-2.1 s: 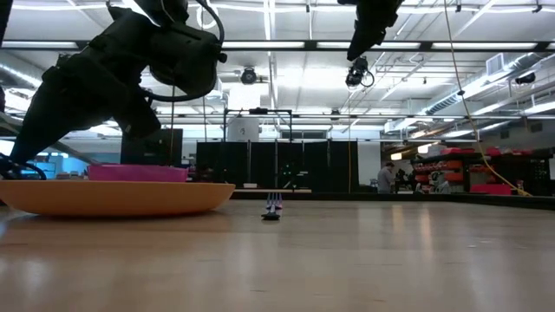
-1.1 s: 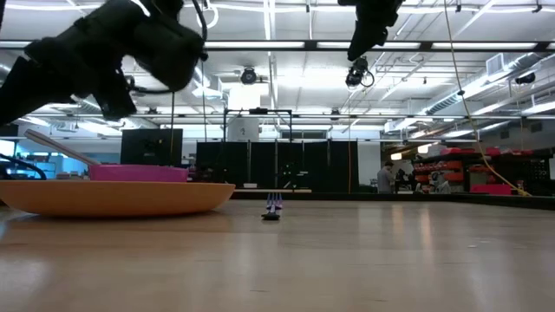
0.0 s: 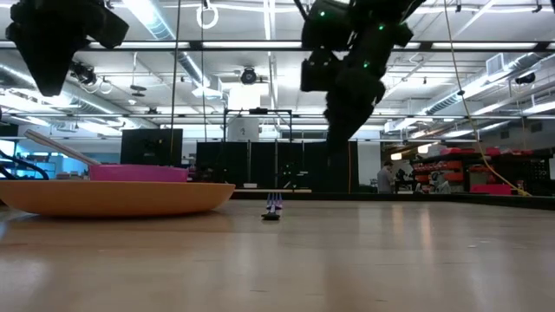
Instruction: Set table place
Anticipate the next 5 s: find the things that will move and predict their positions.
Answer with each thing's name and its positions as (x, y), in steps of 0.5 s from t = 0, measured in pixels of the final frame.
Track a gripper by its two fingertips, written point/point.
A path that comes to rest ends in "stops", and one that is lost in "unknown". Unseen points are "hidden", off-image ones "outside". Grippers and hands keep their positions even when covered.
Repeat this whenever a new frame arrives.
iridescent metal fork: (272, 208) (272, 208) (272, 208) (272, 208) (269, 208) (268, 208) (268, 208) (268, 208) (268, 208) (267, 208) (261, 209)
robot's left gripper: (49, 95)/(55, 94) (54, 96)/(59, 95) (57, 96)/(62, 95) (60, 96)/(65, 95) (61, 96)/(66, 95) (62, 96)/(67, 95) (63, 96)/(68, 95) (63, 96)/(69, 95) (65, 96)/(71, 94) stops
robot's right gripper: (328, 156)/(327, 157) (294, 197)/(292, 197) (288, 198)/(287, 198) (282, 211)/(281, 211) (273, 208)/(273, 208) (290, 211)/(288, 211) (277, 203)/(274, 203) (286, 213)/(283, 213) (277, 207)/(274, 207) (289, 212)/(286, 212) (270, 215)/(266, 216)

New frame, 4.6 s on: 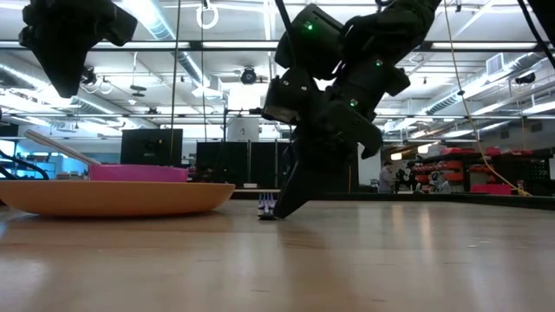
robot's left gripper: (67, 96)/(73, 94) (68, 96)/(73, 94) (105, 95)/(106, 94) (147, 46)/(147, 46) outside outside outside outside outside outside (105, 29)/(103, 28)
robot's right gripper: (283, 216)/(280, 216) (278, 213)/(274, 214) (299, 119)/(298, 119) (340, 15)/(339, 15) outside outside outside outside outside outside (460, 16)/(459, 16)

